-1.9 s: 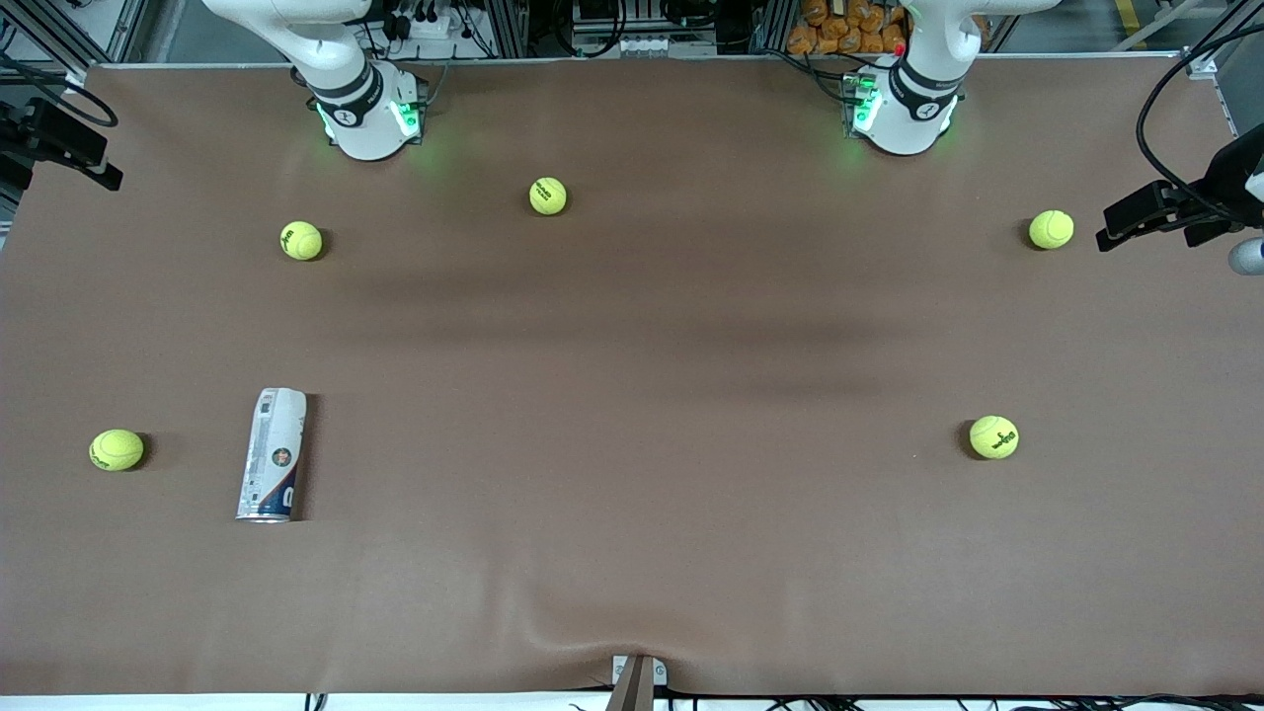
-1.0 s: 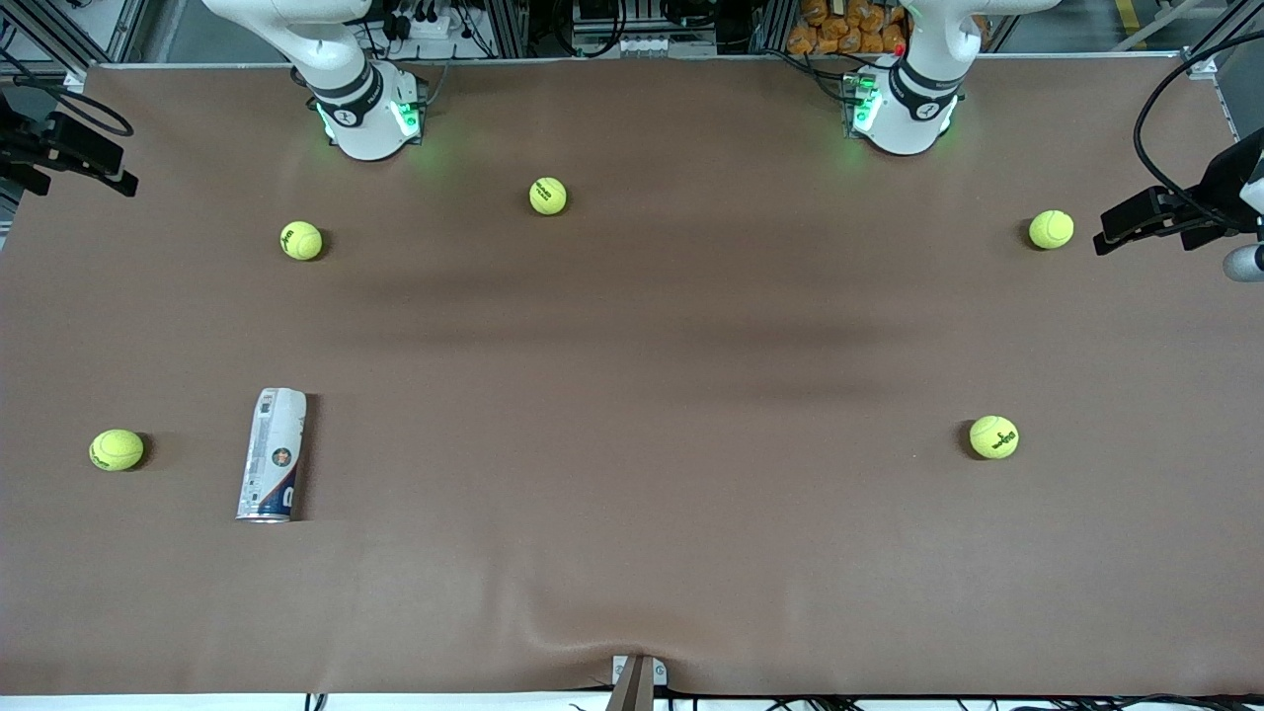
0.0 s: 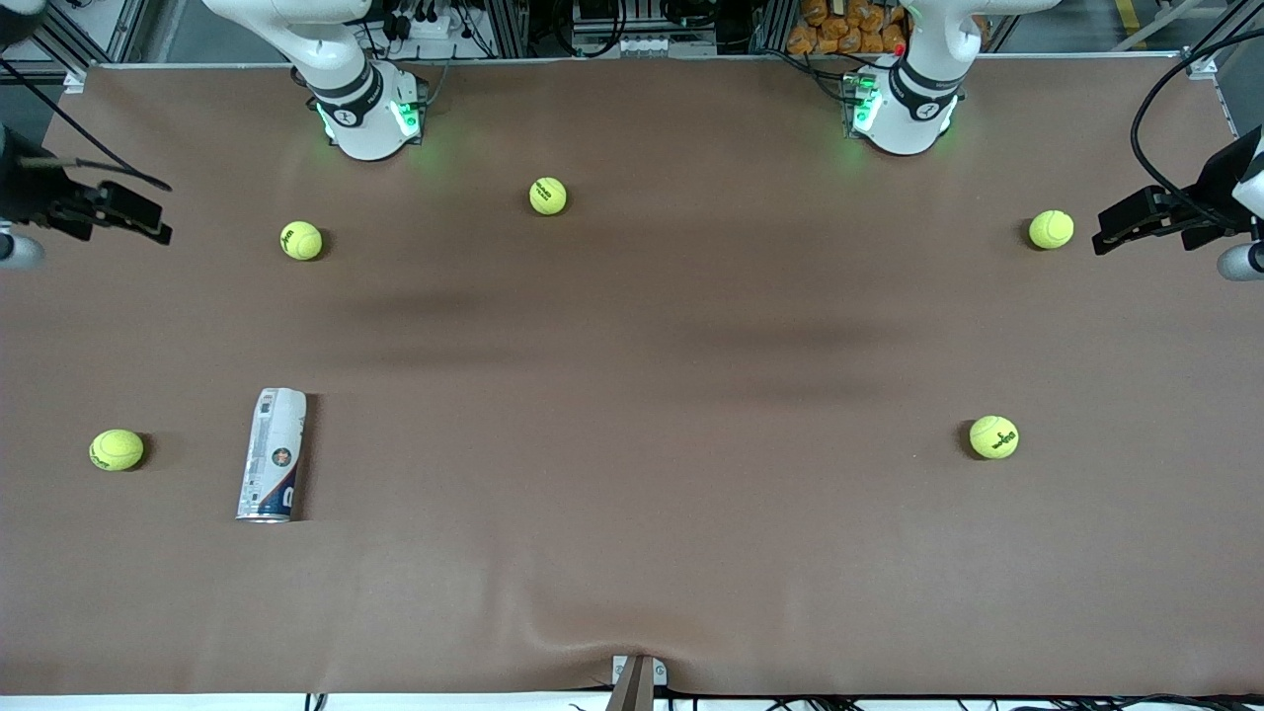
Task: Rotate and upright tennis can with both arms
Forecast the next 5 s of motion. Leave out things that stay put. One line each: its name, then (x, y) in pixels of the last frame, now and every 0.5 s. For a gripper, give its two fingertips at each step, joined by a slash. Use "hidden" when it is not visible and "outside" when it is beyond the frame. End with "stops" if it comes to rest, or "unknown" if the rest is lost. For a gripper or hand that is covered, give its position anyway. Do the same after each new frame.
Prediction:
white and blue tennis ball can: (273, 454) (273, 454) (273, 454) (273, 454) (274, 456) (300, 461) (387, 472) (541, 408) (631, 358) (642, 364) (642, 380)
robot's right gripper: (92, 231)/(165, 234) (145, 300)/(212, 304) (214, 391)/(272, 394) (232, 422)/(288, 423) (247, 445)/(302, 442) (257, 458)/(295, 450) (314, 488)/(347, 462) (545, 422)/(556, 390) (633, 369)/(633, 338) (644, 382)/(644, 337) (634, 372)/(637, 323)

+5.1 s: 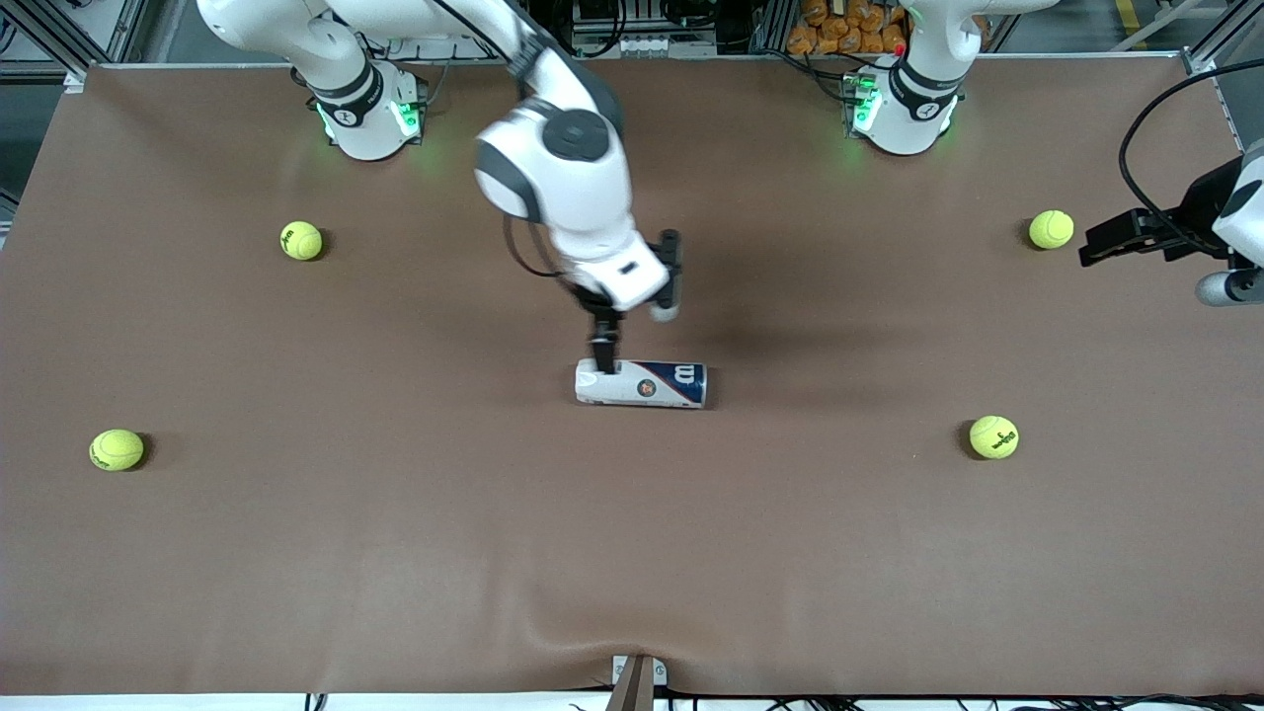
white and blue tennis ball can: (642, 383) (642, 368) (644, 346) (644, 334) (644, 346) (644, 357) (644, 348) (642, 351) (640, 356) (632, 355) (609, 336)
robot's left gripper: (1084, 260)/(1161, 254) (989, 283)/(1047, 285) (877, 312)/(918, 313) (790, 313)/(824, 317) (748, 300)/(778, 312) (730, 333)/(757, 349) (691, 352)/(715, 365) (678, 349)/(701, 360) (670, 351)/(681, 356) (657, 353)/(658, 353) (627, 335)/(629, 335)
robot's right gripper: (610, 372)/(617, 321) (311, 437)/(364, 377) (126, 441)/(209, 395) (44, 398)/(129, 387) (21, 327)/(103, 323) (37, 258)/(118, 259) (54, 256)/(136, 254) (58, 251)/(140, 249) (54, 246)/(136, 243) (45, 243)/(128, 238) (43, 240)/(126, 233)

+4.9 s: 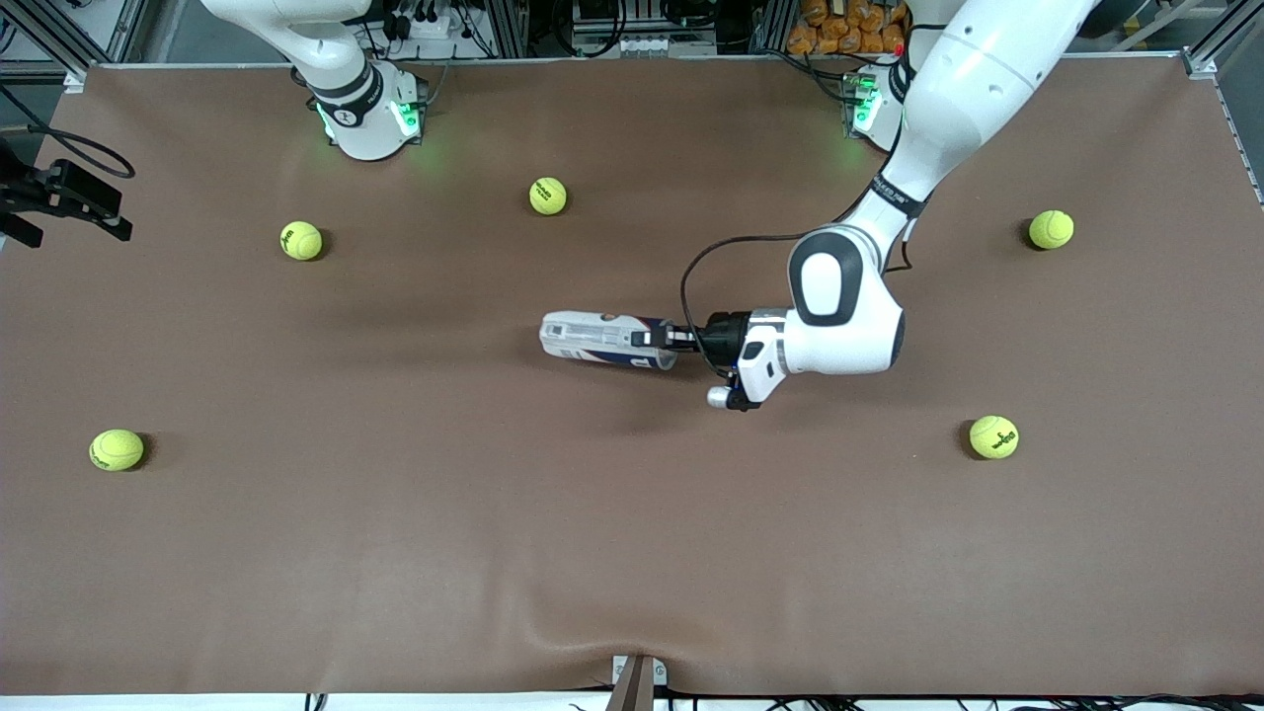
white and blue tennis ball can: (608, 340) (610, 326) (608, 317) (618, 306) (629, 295) (640, 285) (644, 288) (640, 293) stops
robot's left gripper: (632, 340)/(633, 340) (622, 326)/(624, 326) (605, 313)/(607, 313) (602, 295)/(605, 294) (611, 274)/(614, 273) (618, 277)/(621, 276) (620, 283)/(623, 282) (620, 288)/(623, 287) (615, 291)/(625, 287) (606, 294)/(629, 285) (583, 293)/(636, 273)

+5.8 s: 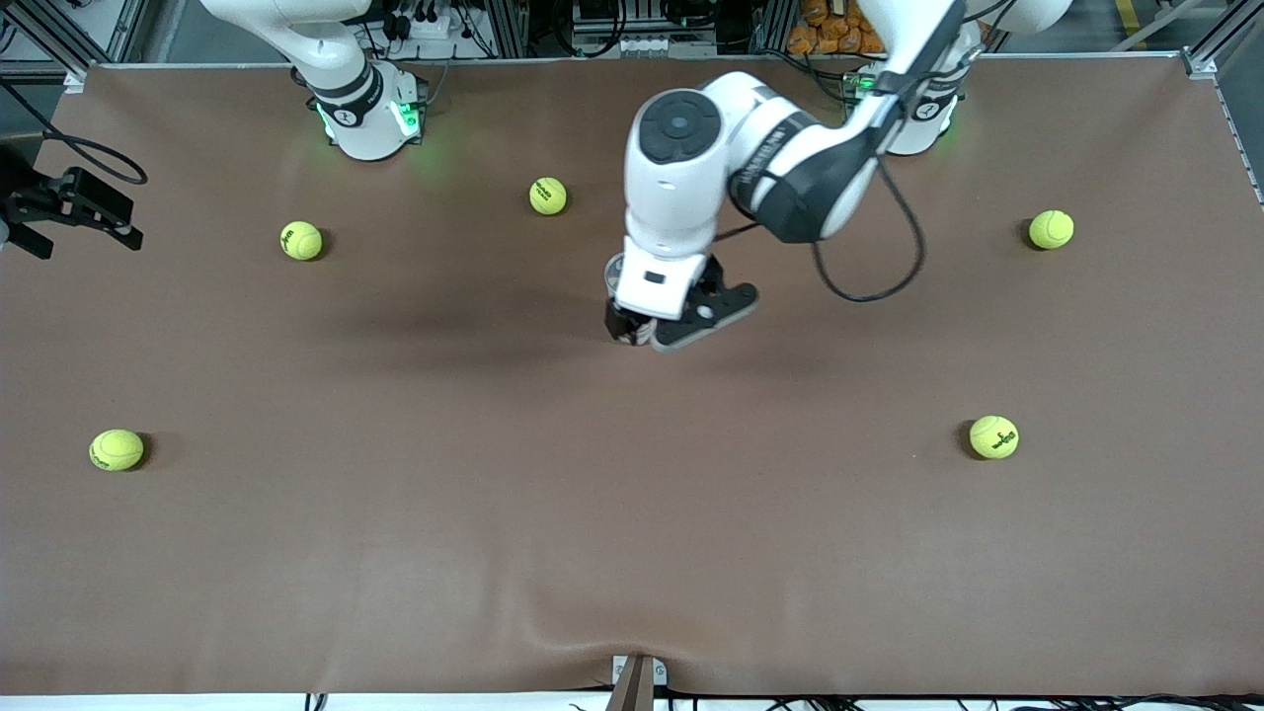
robot's left gripper: (634, 339)/(691, 311) (712, 368)/(775, 344) (793, 380)/(863, 363) (923, 399)/(999, 395) (987, 328)/(1070, 324) (1045, 268)/(1133, 266) (1101, 221)/(1192, 219) (1115, 237)/(1204, 234) (1109, 255)/(1194, 250) stops
robot's right gripper: (53, 251)/(137, 243) (53, 251)/(136, 243) (52, 252)/(136, 243) (50, 251)/(132, 244) (51, 254)/(133, 247) (49, 253)/(132, 246) (41, 242)/(124, 235) (34, 232)/(118, 225) stops

